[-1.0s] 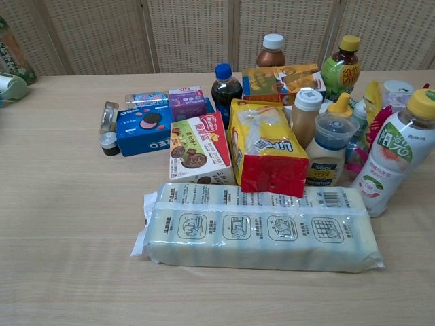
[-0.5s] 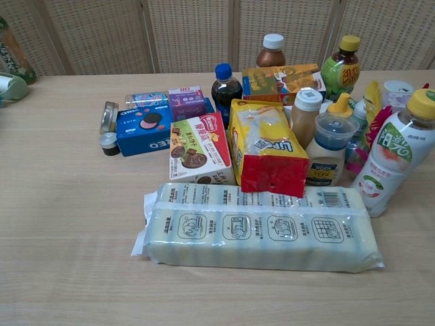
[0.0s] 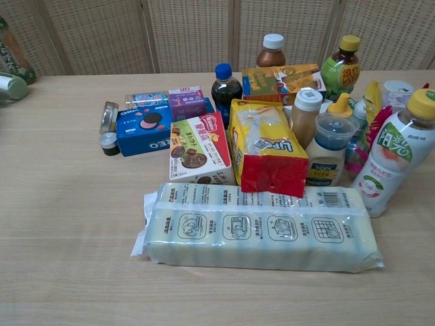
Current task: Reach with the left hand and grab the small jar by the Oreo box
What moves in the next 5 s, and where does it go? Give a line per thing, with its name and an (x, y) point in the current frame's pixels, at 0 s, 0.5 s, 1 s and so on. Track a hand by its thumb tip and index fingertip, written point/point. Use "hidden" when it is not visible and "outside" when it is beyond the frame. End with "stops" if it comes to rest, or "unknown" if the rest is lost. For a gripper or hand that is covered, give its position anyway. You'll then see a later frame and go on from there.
shallow glass jar with metal lid: (109, 117) (109, 117) (109, 117) (109, 117) (109, 117) (109, 117) (109, 117) (110, 117) (104, 110) (92, 89) (81, 33)
tiny black jar with silver cap: (109, 144) (109, 144) (109, 144) (109, 144) (109, 144) (109, 144) (109, 144) (110, 143) (105, 143) (99, 143) (99, 143)
five-fingered robot hand: outside (0, 234)/(44, 133) (32, 239)/(82, 140) (46, 202)/(84, 117) (50, 158)/(72, 93) (73, 134)/(84, 86) (103, 140)/(107, 98) (114, 134)/(113, 101) (107, 130)/(100, 104) (96, 111)/(87, 84) (87, 61)/(73, 24)

